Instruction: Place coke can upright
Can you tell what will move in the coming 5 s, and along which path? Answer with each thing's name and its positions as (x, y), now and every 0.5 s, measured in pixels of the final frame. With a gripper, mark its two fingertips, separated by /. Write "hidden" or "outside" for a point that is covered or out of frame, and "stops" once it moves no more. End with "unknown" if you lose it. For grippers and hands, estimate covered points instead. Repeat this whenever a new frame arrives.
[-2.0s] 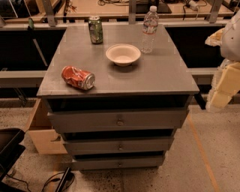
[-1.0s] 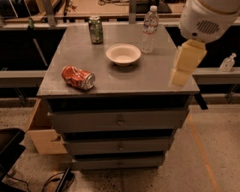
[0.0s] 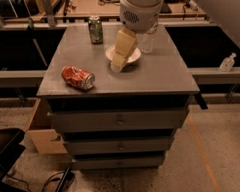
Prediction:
robot gripper: (116, 70)/(141, 21) (112, 70)/(141, 22) (96, 71)/(136, 25) (80, 73)/(121, 31) (66, 76)/(106, 35) (61, 82)/(99, 47) (61, 89)/(98, 55) (62, 91)/(98, 58) (61, 92)/(98, 60) (61, 92)/(96, 62) (64, 94)/(93, 69)

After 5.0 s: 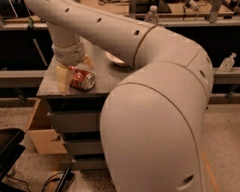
red coke can: (78, 78) (76, 79) (74, 80) (73, 78) (74, 76) (76, 72) (78, 68) (79, 61) (79, 59) (77, 60) (71, 63)
robot gripper: (64, 94)/(93, 69) (66, 91)/(87, 71) (69, 88)/(81, 72) (68, 87)/(81, 72) (69, 85)/(82, 69) (70, 81)/(82, 66) (71, 76)/(82, 63) (71, 68)/(79, 56) (71, 65)/(78, 54) (69, 66)/(75, 55) (63, 70)/(71, 57)

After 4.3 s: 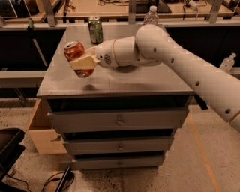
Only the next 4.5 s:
red coke can: (79, 59) (73, 62) (68, 65) (63, 68) (60, 68) (62, 68) (64, 69) stops
robot gripper: (71, 65)/(77, 54) (65, 69)/(73, 56) (60, 72)/(68, 58) (55, 75)/(65, 61) (51, 75)/(61, 61) (53, 73)/(63, 62) (55, 73)/(65, 63) (57, 74)/(66, 64) stops

